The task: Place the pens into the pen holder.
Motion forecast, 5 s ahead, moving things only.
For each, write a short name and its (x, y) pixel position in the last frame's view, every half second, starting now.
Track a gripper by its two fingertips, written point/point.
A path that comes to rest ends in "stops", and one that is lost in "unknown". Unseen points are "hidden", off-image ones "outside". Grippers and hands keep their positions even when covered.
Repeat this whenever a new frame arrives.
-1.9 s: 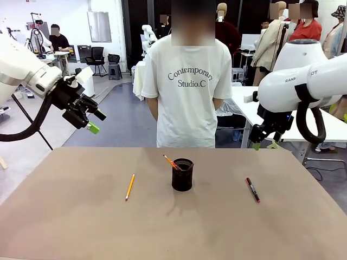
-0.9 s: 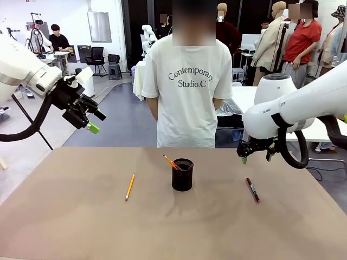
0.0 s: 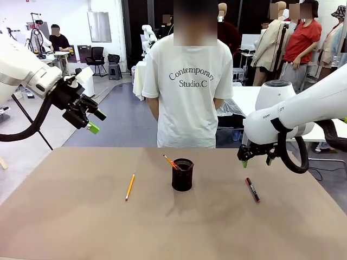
black marker with red ends: (253, 190) (253, 190) (253, 190) (253, 190) (257, 191) (252, 181) (247, 172) (240, 164) (234, 155) (230, 153) (219, 141)
robot's right gripper: (268, 164)/(245, 165) (264, 173)/(243, 173) (263, 175)/(242, 176) (258, 179)/(247, 180) (254, 180)/(250, 180) (252, 178)/(248, 178) (240, 160)/(237, 160) (230, 145)/(227, 145) (226, 141)/(224, 141) (225, 141)/(223, 142) (212, 122)/(211, 122)

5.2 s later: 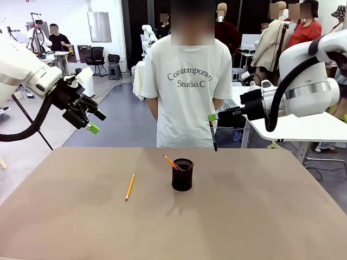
black marker with red ends: (213, 133) (206, 125) (205, 123) (205, 123) (203, 127) (201, 144) (200, 149) (196, 148) (189, 149) (185, 155) (183, 163)
robot's right gripper: (209, 117)/(208, 117) (204, 107)/(204, 108) (204, 106)/(204, 107) (204, 107)/(204, 108) (203, 110)/(203, 111) (200, 128)/(201, 129) (200, 134)/(201, 135) (197, 134)/(198, 135) (189, 135)/(190, 136) (187, 137)/(188, 138) (186, 135)/(190, 140)

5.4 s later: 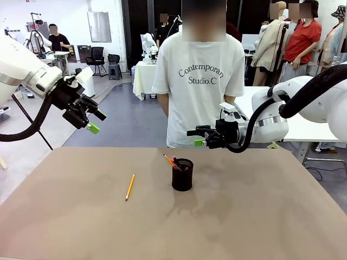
robot's left gripper: (98, 131)/(105, 118) (98, 131)/(105, 118) (98, 131)/(105, 118) (98, 131)/(105, 118) (98, 131)/(105, 118) (98, 131)/(105, 118) (98, 131)/(105, 118) (98, 131)/(105, 118) (98, 131)/(105, 118) (97, 138)/(102, 127) (106, 150)/(102, 140)
robot's right gripper: (187, 133)/(194, 142) (188, 133)/(195, 143) (194, 128)/(203, 136) (206, 117)/(215, 124) (223, 115)/(231, 123) (242, 115)/(253, 123) (248, 115)/(258, 125) stops

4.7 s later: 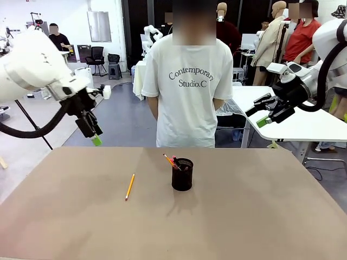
robot's left gripper: (99, 145)/(101, 135) (112, 146)/(104, 137) (111, 149)/(104, 140) (109, 157)/(95, 150) (138, 153)/(117, 150) (141, 163)/(118, 160) (139, 171)/(114, 169) (143, 170)/(119, 169) (154, 177)/(132, 176) (150, 179)/(128, 179) (152, 179)/(130, 178)

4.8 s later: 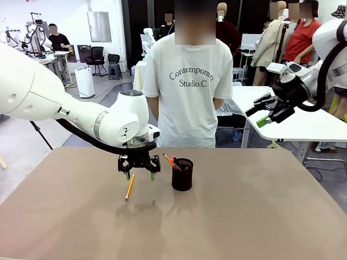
yellow pencil: (130, 187) (130, 187) (130, 187) (130, 187) (130, 187) (130, 187) (129, 188) (134, 174) (144, 152) (149, 132) (140, 127)
robot's left gripper: (152, 179)/(130, 178) (152, 179)/(129, 178) (146, 177)/(124, 176) (143, 180)/(123, 179) (141, 181)/(120, 179) (137, 181)/(124, 180) (132, 181)/(130, 180) (139, 181)/(138, 181) (147, 156)/(146, 157) (154, 119)/(153, 120) (144, 116)/(144, 116)

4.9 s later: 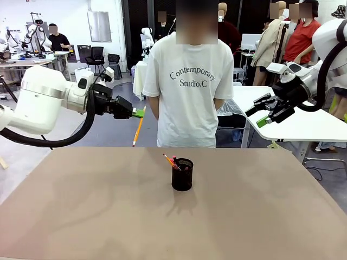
yellow pencil: (139, 126) (143, 126) (151, 126) (165, 127) (174, 132) (177, 136) (179, 141) (184, 146) (189, 149) (185, 157) (181, 167)
robot's left gripper: (144, 116)/(144, 116) (146, 118)/(146, 118) (153, 113)/(153, 113) (164, 115)/(164, 115) (175, 125)/(175, 125) (177, 128)/(176, 127) (179, 131)/(179, 130) (185, 142)/(185, 141) (189, 142)/(189, 141) (189, 144)/(189, 141) (189, 146)/(186, 137)

